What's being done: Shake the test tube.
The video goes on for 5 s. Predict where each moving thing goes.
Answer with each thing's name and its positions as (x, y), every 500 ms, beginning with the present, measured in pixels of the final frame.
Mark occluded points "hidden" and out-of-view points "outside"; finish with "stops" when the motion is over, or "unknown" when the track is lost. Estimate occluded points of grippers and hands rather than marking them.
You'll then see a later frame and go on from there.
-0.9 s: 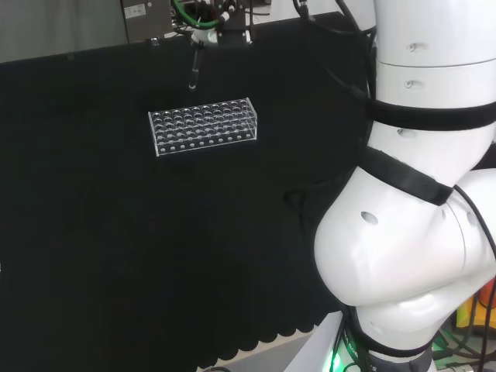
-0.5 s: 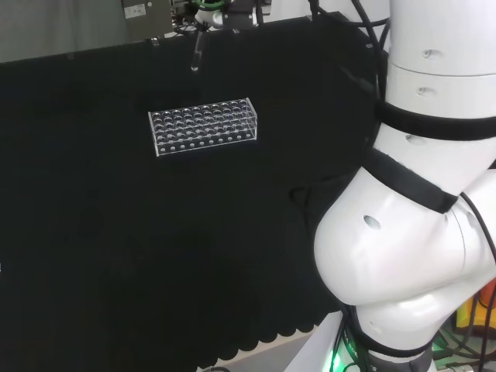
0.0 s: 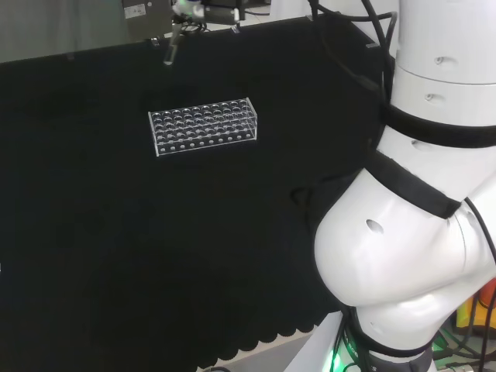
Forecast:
clear test tube: (174, 41) (161, 40) (221, 46) (250, 40) (244, 37) (176, 35) (180, 35) (232, 37) (235, 37) (202, 35) (168, 34)
robot's hand: (179, 14) (167, 13) (225, 21) (283, 10) (247, 12) (175, 7) (179, 7) (239, 12) (271, 9) (232, 9) (168, 5)

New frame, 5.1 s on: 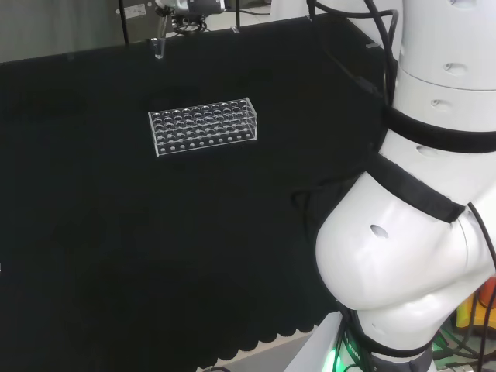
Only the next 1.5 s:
clear test tube: (161, 34) (188, 36) (243, 36) (272, 35)
robot's hand: (163, 6) (189, 8) (253, 11) (266, 10)

